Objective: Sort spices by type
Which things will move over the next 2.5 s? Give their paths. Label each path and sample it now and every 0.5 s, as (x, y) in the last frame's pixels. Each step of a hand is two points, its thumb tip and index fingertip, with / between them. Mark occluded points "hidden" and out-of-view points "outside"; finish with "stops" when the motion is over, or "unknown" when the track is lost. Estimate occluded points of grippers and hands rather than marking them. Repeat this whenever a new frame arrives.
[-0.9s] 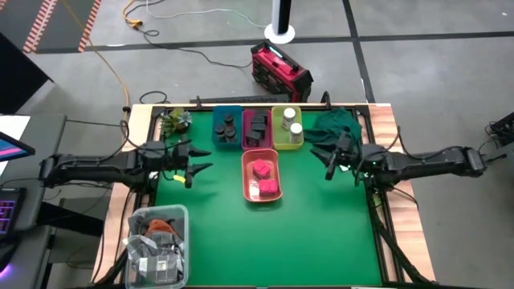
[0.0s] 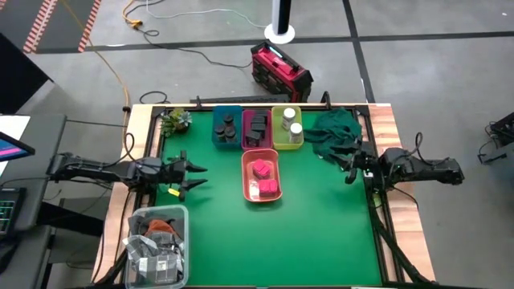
human hand: outside outside outside (1, 268)/(10, 259) (0, 257)/(9, 248) (0, 250)/(9, 241)

